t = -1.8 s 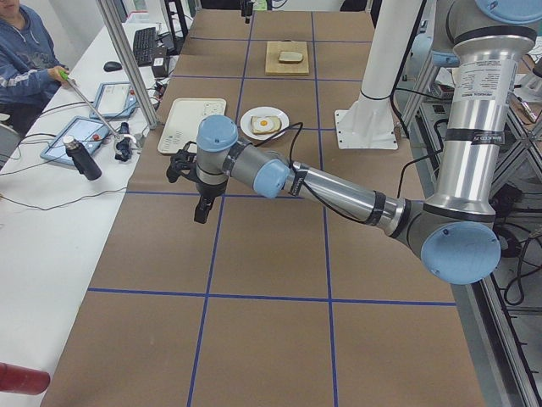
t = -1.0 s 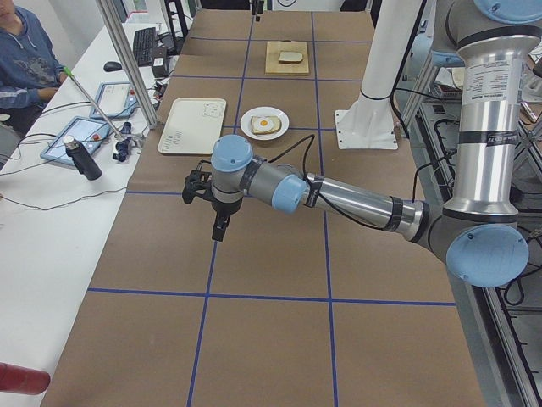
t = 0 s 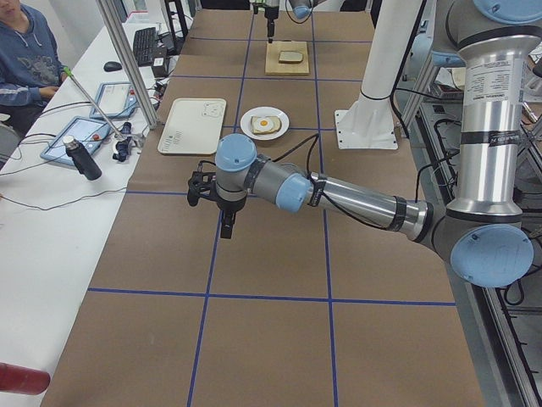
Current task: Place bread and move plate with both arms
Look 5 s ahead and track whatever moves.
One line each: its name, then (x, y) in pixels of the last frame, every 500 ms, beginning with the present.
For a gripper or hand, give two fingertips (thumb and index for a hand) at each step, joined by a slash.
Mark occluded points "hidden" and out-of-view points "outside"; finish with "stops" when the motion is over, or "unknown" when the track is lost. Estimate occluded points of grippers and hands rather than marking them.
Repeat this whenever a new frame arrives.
robot's left gripper: (226, 234)/(230, 207) (221, 231)/(225, 204) (221, 227)/(225, 200) (220, 224)/(223, 197) (220, 226)/(223, 198) stops
robot's right gripper: (271, 45)/(270, 40) (279, 53)/(279, 48) (287, 52)/(287, 49) (288, 55)/(288, 52) stops

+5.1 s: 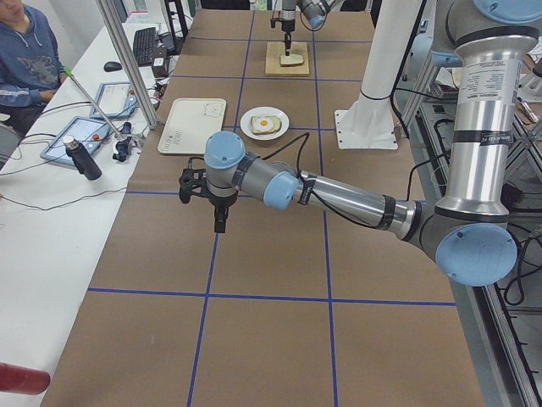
plain bread slice: (291, 60) (288, 61) (284, 61) (281, 62) (274, 81) (268, 101) (269, 112) (269, 118) stops
robot's right gripper: (288, 58)/(287, 57) (288, 58)/(288, 58) (288, 55)/(288, 55) (275, 56)/(275, 56) (265, 73)/(265, 73) (263, 96)/(264, 96) (263, 105)/(263, 105) (265, 110)/(265, 110) (263, 111)/(263, 111) stops

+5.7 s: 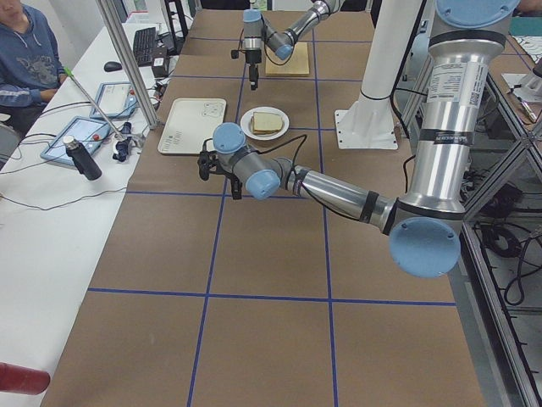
plain bread slice: (267, 121) (267, 121) (267, 121) (267, 121) (267, 121) (267, 121) (267, 121) (265, 121) (264, 120) (262, 116) (252, 108)
round white plate: (264, 123) (264, 123) (264, 123) (264, 123) (264, 123) (264, 123) (264, 123) (264, 122) (263, 122) (261, 117) (250, 110)
toast with fried egg: (265, 125) (265, 125) (265, 125) (265, 125) (265, 125) (265, 125) (265, 125) (264, 124) (264, 123) (262, 119) (251, 112)
robot's left gripper: (245, 178)/(243, 155) (261, 150)/(257, 130) (261, 147)/(257, 127) (260, 146)/(254, 127) (266, 145)/(258, 126) (269, 144)/(262, 126) (276, 143)/(269, 127) (277, 139)/(271, 125) (275, 135)/(273, 129) (274, 131)/(274, 130) (265, 116)/(265, 115)
robot's right gripper: (249, 83)/(252, 81) (244, 65)/(245, 63) (241, 51)/(240, 46) (243, 38)/(240, 31) (247, 33)/(244, 25) stops

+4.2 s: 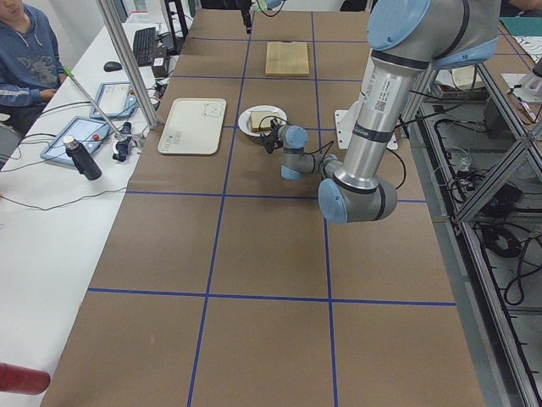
plain bread slice: (263, 120) (260, 112) (241, 105) (219, 101) (196, 110) (196, 114) (196, 117) stops
round white plate: (263, 121) (260, 114) (239, 107) (216, 103) (194, 113) (194, 116) (195, 120) stops
toast with fried egg: (263, 123) (260, 115) (240, 108) (218, 104) (195, 114) (195, 117) (195, 120) stops
robot's left gripper: (275, 133)/(274, 131) (272, 124)/(272, 124) (255, 110)/(254, 110) (227, 111)/(226, 110) (214, 116)/(214, 115) (213, 117)/(212, 116) (218, 113)/(208, 100) (223, 108)/(213, 92) (219, 121)/(208, 105) (212, 149)/(203, 130) (189, 195)/(186, 171)

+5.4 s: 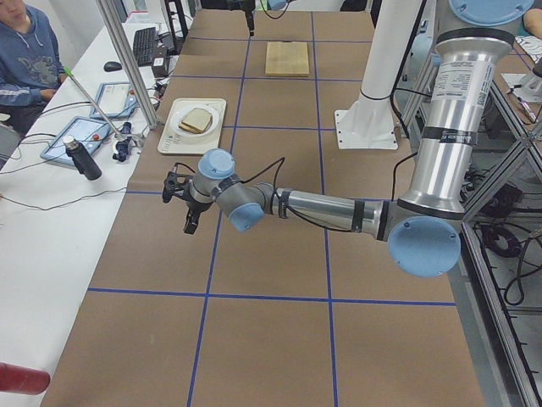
human hand on the left: (53, 90)/(57, 92) (53, 89)/(58, 91) (54, 88)/(59, 90) (47, 70)/(52, 70) (37, 45)/(42, 44) (26, 21)/(32, 18) (25, 20)/(30, 16) (25, 21)/(29, 17) (35, 34)/(40, 33) (50, 53)/(55, 56) (61, 69)/(67, 76)
robot's left gripper: (187, 229)/(192, 205) (197, 248)/(208, 224) (216, 248)/(226, 224) (228, 249)/(237, 224) (233, 259)/(242, 234) (232, 260)/(242, 235) (234, 261)/(241, 236) (233, 260)/(237, 234) (233, 261)/(237, 235) (232, 261)/(236, 235) (226, 255)/(232, 229)
robot's right gripper: (253, 38)/(251, 29) (250, 30)/(249, 21) (255, 24)/(254, 15) (263, 22)/(262, 13) (266, 20)/(265, 11) (271, 20)/(270, 11) stops

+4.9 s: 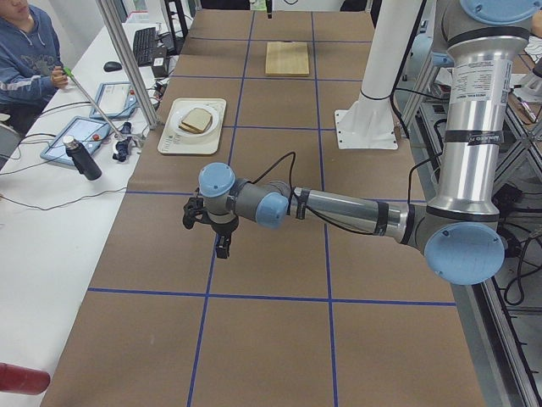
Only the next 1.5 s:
human hand on the right: (64, 72)/(65, 81) (64, 69)/(66, 78) (64, 66)/(67, 74) (64, 64)/(68, 70)

